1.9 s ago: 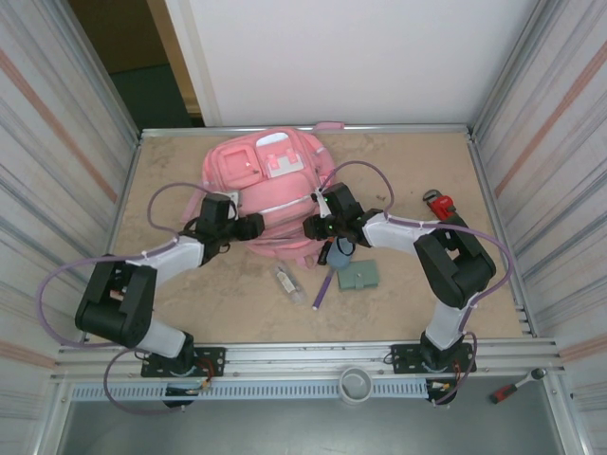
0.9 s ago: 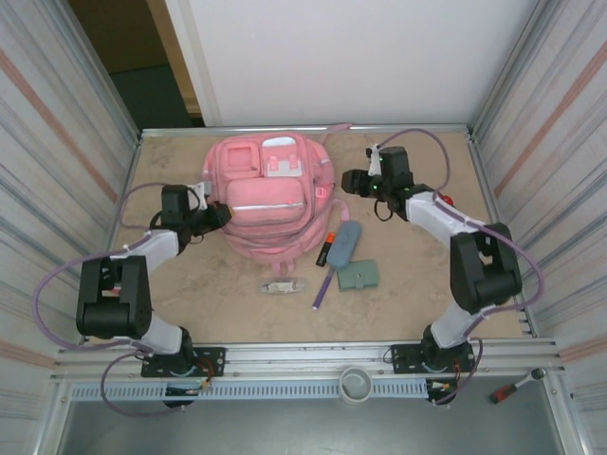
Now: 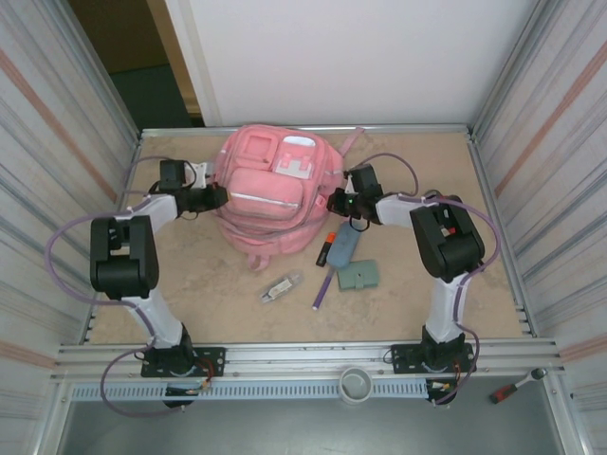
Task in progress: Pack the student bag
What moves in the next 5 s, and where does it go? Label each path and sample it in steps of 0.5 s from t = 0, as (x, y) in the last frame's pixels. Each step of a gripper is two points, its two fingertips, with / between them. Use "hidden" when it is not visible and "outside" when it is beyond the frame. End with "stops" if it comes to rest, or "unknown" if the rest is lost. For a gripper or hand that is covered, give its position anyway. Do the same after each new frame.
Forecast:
pink backpack: (277, 190) (272, 190) (268, 190) (268, 190) (268, 190) (268, 190) (268, 190) (276, 188) (284, 186) (290, 183) (294, 181)
robot's left gripper: (229, 196)/(230, 196) (210, 171)/(224, 168) (247, 190)/(264, 190) (259, 207)/(276, 205) (228, 209)/(244, 203) (229, 209)/(244, 203) (229, 208)/(245, 203) (222, 200)/(237, 195) (276, 206)/(276, 206) (279, 204)/(279, 204) (280, 203)/(280, 203)
robot's right gripper: (328, 204)/(328, 204) (301, 225)/(307, 225) (319, 198)/(328, 198) (311, 202)/(322, 198) (304, 212)/(313, 206) (304, 215)/(310, 211) (302, 214)/(304, 213) (313, 209)/(313, 209) (327, 203)/(327, 202) (315, 217)/(315, 216) (307, 218)/(307, 218)

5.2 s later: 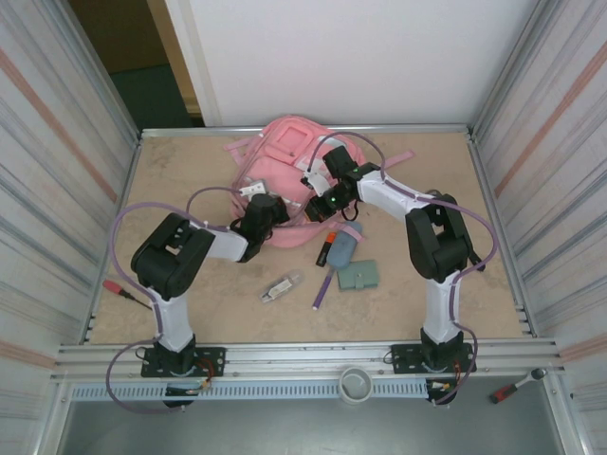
pink backpack: (294, 181) (294, 181) (300, 176) (304, 173) (310, 175) (311, 180) (298, 184) (290, 186) (301, 182) stops
robot's left gripper: (281, 203)/(282, 202) (251, 198)/(264, 194) (258, 183)/(266, 183) (286, 183)/(287, 183) (286, 185)/(286, 185) (285, 184)/(285, 183) (273, 201)/(273, 201) (279, 210)/(282, 210) (290, 207)/(291, 207) (285, 203)/(290, 202) (267, 217)/(279, 216)
robot's right gripper: (306, 216)/(307, 216) (318, 213)/(318, 213) (337, 198)/(337, 198) (336, 198)/(336, 198) (320, 214)/(320, 214) (302, 222)/(302, 222) (336, 202)/(336, 202) (335, 199)/(336, 199) (330, 212)/(330, 212) (326, 217)/(326, 216) (301, 212)/(304, 212)

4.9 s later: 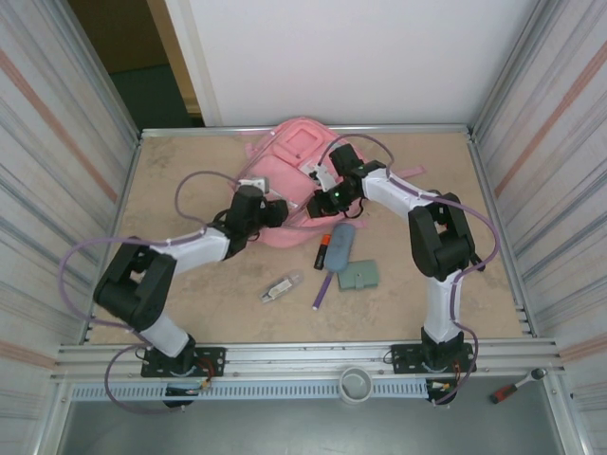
robot's left gripper: (273, 207)/(285, 206) (263, 235)/(275, 235) (300, 223)/(310, 223) (299, 227)/(308, 227) (302, 226)/(308, 225) (307, 222)/(308, 221) (305, 218)/(306, 218) (298, 222)/(298, 222) (284, 226)/(285, 226) (285, 226)/(291, 227) (291, 227)/(301, 228)
robot's right gripper: (307, 215)/(309, 214) (290, 203)/(296, 203) (332, 175)/(337, 176) (330, 183)/(334, 183) (329, 188)/(333, 188) (329, 191)/(332, 191) (332, 194)/(335, 194) (342, 202)/(343, 202) stops

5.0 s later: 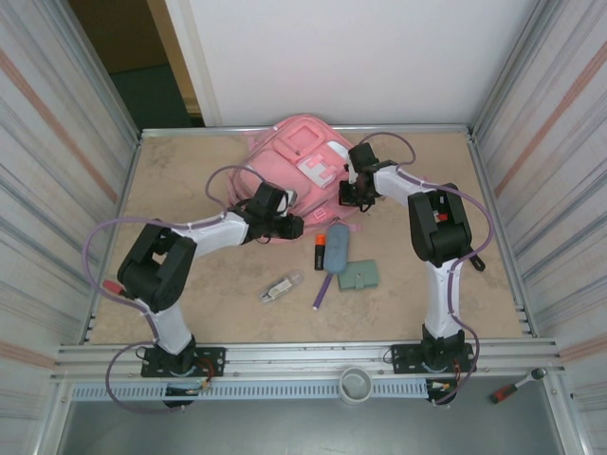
robot's left gripper: (291, 227)/(301, 229) (295, 227)/(304, 228) (297, 223)/(301, 224) (296, 223)/(296, 223) (284, 224)/(284, 224) (270, 224)/(270, 224) (278, 228)/(279, 228) (288, 233)/(288, 233) (288, 233)/(288, 233) (287, 233)/(288, 233) (277, 222)/(278, 222)
robot's right gripper: (346, 202)/(346, 202) (348, 201)/(348, 201) (349, 200)/(349, 200) (349, 200)/(349, 200) (348, 201)/(348, 201) (348, 201)/(348, 201) (318, 200)/(327, 199) (301, 211)/(310, 211) (322, 205)/(336, 211) (316, 208)/(319, 210) (328, 203)/(329, 203)

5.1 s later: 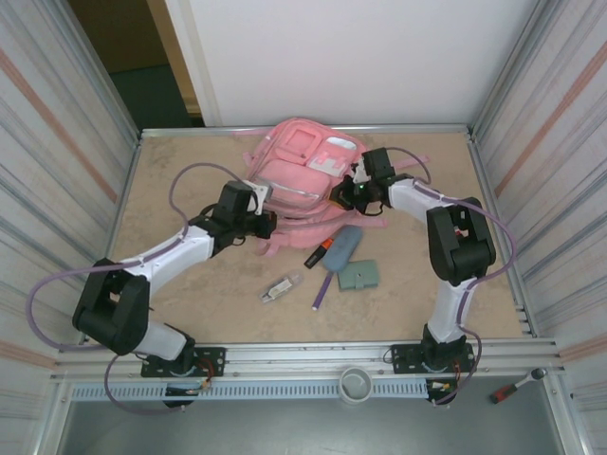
orange and black highlighter: (319, 253) (320, 255) (320, 255) (321, 255) (321, 255) (323, 255) (331, 255) (342, 249) (347, 245) (347, 245) (354, 241)
blue glasses case: (341, 248) (345, 248) (345, 248) (345, 248) (345, 249) (347, 249) (354, 249) (364, 247) (368, 246) (368, 246) (376, 244)
robot's left gripper: (274, 220)/(275, 220) (270, 222)/(270, 222) (274, 224)/(274, 224) (274, 224)/(274, 224) (275, 224)/(276, 224) (278, 224)/(278, 224) (278, 225)/(278, 225) (261, 221)/(262, 222) (263, 218)/(264, 218) (268, 222)/(269, 222) (272, 222)/(272, 222)
robot's right gripper: (330, 199)/(331, 199) (337, 190)/(340, 191) (322, 206)/(335, 211) (318, 212)/(331, 220) (325, 217)/(329, 220) (325, 211)/(333, 217) (330, 208)/(330, 209) (351, 185)/(351, 185) (345, 180)/(348, 183) (339, 187)/(343, 192) (326, 199)/(330, 204)

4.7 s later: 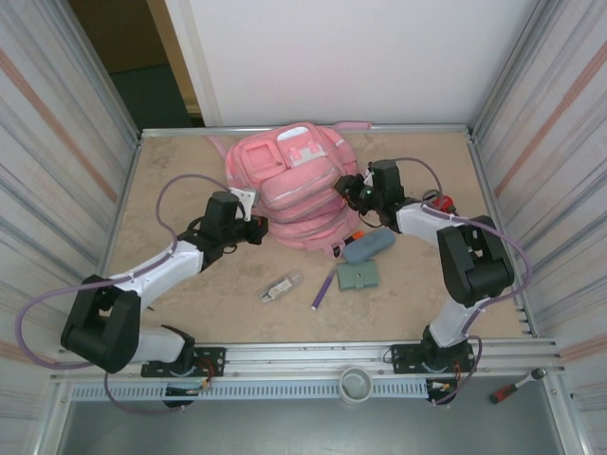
pink backpack: (295, 185) (299, 184) (303, 182) (307, 181) (307, 181) (307, 181) (307, 181) (309, 181) stops
orange and black highlighter: (347, 245) (359, 239) (371, 234) (382, 228) stops
blue glasses case: (368, 246) (382, 243) (396, 241) (410, 239) stops
robot's left gripper: (268, 223)/(269, 223) (272, 223)/(273, 223) (242, 215)/(242, 215) (273, 223)/(281, 226) (285, 220)/(295, 224) (290, 224)/(298, 227) (294, 226)/(295, 226) (289, 222)/(290, 222) (274, 215)/(275, 215) (262, 202)/(263, 202) (274, 216)/(283, 219)
robot's right gripper: (334, 186)/(338, 191) (324, 201)/(325, 202) (350, 184)/(351, 185) (341, 180)/(342, 181) (341, 179)/(341, 180) (341, 180)/(341, 181) (341, 180)/(342, 181) (347, 182)/(347, 182) (351, 182)/(351, 183) stops

